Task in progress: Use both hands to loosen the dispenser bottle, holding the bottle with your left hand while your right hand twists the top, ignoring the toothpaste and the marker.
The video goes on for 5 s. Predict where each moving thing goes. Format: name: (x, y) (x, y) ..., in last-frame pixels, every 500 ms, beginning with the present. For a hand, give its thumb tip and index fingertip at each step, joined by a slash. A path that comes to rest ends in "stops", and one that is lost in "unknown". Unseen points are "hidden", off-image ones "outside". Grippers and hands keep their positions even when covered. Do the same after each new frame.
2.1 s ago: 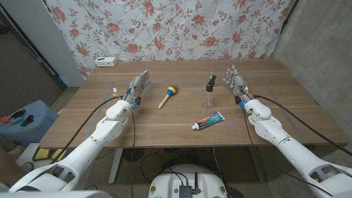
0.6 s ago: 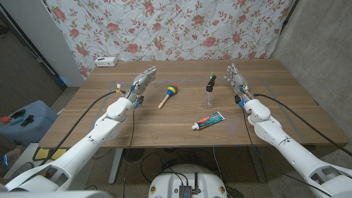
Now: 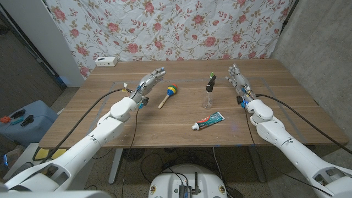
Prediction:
left hand: (166, 72)/(163, 68) (174, 76)/(172, 70) (182, 79)/(179, 73) (188, 84)/(186, 75) (192, 87)/(190, 78) (195, 91)/(194, 79) (199, 94)/(198, 81) (203, 96)/(202, 83) (205, 98)/(205, 85) (206, 100)/(207, 86) (207, 100)/(208, 87)
right hand: (235, 64)/(230, 68) (237, 65)/(232, 68) (239, 66)/(234, 69) (240, 66)/(235, 69) (243, 67)/(237, 70) (244, 67)/(238, 71) (245, 68)/(240, 72) (247, 69)/(242, 72) (248, 70)/(243, 73) stops

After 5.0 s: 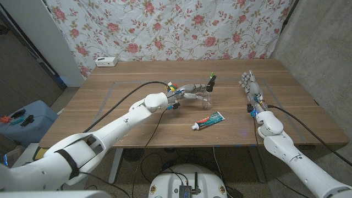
clear dispenser bottle with black top: (209, 94) (209, 94) (209, 94) (209, 94) (209, 94) (208, 92) (206, 90) (203, 88) (200, 87) (198, 86) (197, 87)
left hand: (207, 100)/(208, 87) (209, 101)/(209, 88) (210, 101)/(210, 89) (210, 101)/(211, 90) (210, 101)/(211, 91) (209, 100)/(210, 90) (207, 98)/(207, 88) (204, 96)/(205, 86) (202, 95)/(202, 85) (200, 95)/(200, 85) (199, 95)/(199, 85)
right hand: (251, 70)/(245, 74) (252, 71)/(246, 74) (253, 72)/(247, 74) (254, 72)/(247, 75) (255, 73)/(248, 76) (254, 72)/(247, 75) (250, 70)/(244, 74) (246, 68)/(240, 71) (241, 66)/(235, 69) (234, 64)/(230, 67) (227, 61)/(225, 64)

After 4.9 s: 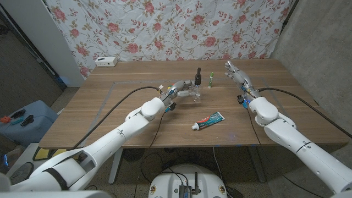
right hand: (228, 62)/(226, 65) (223, 59)/(223, 62) (216, 59)/(219, 59) (210, 62)/(213, 60) (204, 63)/(208, 62) (198, 65)/(203, 63) (194, 68)/(201, 64) (191, 71)/(199, 66) (189, 74)/(197, 68) (190, 75)/(197, 69) (191, 77)/(197, 70)

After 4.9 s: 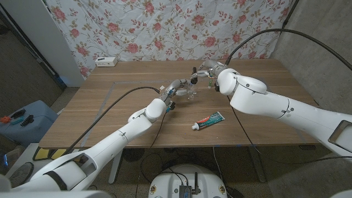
right hand: (191, 77)/(197, 70) (192, 78)/(197, 71) (193, 79)/(197, 71) (193, 80)/(196, 72) (193, 80)/(193, 74) (193, 80)/(193, 75) (194, 80)/(192, 76) (196, 79)/(190, 77) (197, 79)/(189, 78) (198, 78)/(190, 76) (198, 78)/(192, 75)

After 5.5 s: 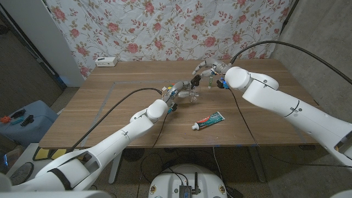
right hand: (199, 77)/(193, 74) (200, 77)/(193, 73) (201, 76)/(195, 71) (201, 73)/(198, 68) (199, 70)/(200, 67) (195, 68)/(202, 67) (194, 70)/(203, 68) (194, 72)/(203, 69) (194, 75)/(203, 72) (195, 79)/(203, 74) (195, 81)/(203, 76)

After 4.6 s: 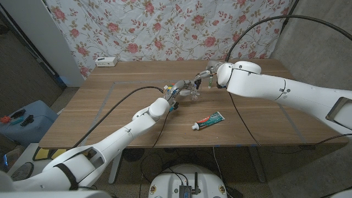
right hand: (195, 79)/(203, 74) (195, 81)/(202, 76) (196, 82)/(202, 77) (197, 82)/(200, 78) (199, 82)/(198, 77) (200, 81)/(196, 77) (201, 80)/(195, 77) (200, 80)/(195, 77) (200, 79)/(195, 77) (200, 79)/(194, 74) (201, 78)/(196, 72)

